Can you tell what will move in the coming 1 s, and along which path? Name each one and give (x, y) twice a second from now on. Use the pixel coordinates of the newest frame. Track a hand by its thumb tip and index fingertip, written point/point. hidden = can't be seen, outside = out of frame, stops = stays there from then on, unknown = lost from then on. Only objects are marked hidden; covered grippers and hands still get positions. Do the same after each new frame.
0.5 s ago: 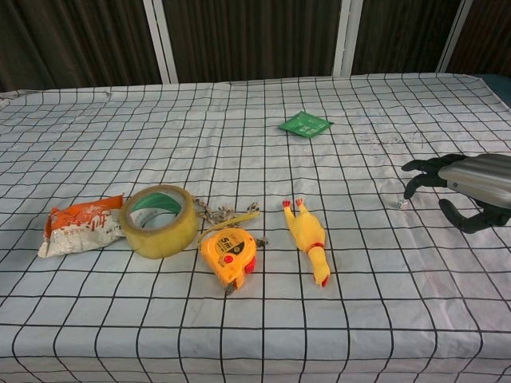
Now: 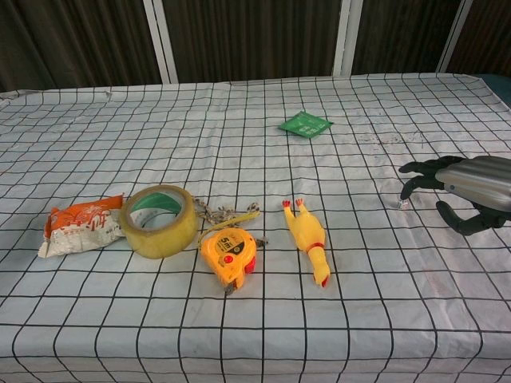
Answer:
robot hand: (438, 203)/(402, 199) (457, 200)/(418, 191) (505, 177)/(456, 159)

